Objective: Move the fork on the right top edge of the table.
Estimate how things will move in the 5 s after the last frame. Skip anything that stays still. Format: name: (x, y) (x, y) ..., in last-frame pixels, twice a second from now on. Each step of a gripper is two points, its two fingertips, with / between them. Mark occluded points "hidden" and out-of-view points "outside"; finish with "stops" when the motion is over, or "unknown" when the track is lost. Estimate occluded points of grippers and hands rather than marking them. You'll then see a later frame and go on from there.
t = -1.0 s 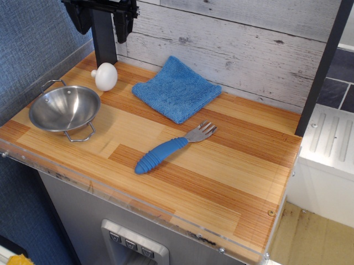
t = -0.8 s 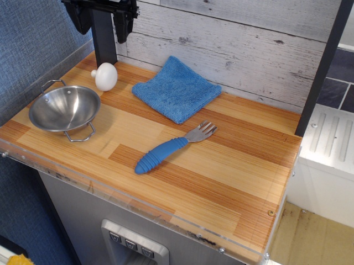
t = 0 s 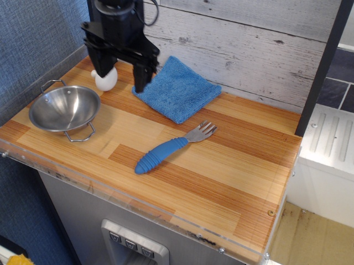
fork with blue handle: (175, 147) (175, 147) (175, 147) (165, 142) (165, 138) (169, 135) (192, 119) (238, 133) (257, 145) stops
blue folded cloth: (176, 90) (176, 90) (176, 90) (174, 89) (170, 87) stops
black robot gripper: (104, 76)/(139, 92) (121, 113)/(151, 133) (137, 143)/(159, 168) (142, 146)/(159, 165) (145, 148)/(157, 161) (148, 146)/(160, 158) (173, 131)/(189, 141) (218, 146)/(236, 155) (237, 157)/(256, 166) (237, 156)/(260, 165) (236, 156)/(268, 166)

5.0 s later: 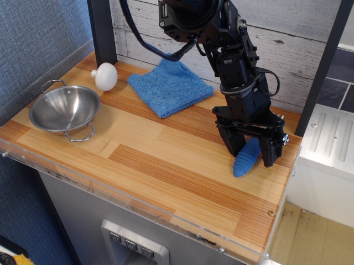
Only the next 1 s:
black robot gripper: (236, 156)/(268, 166) (227, 129)/(262, 143) (222, 109)/(258, 125)

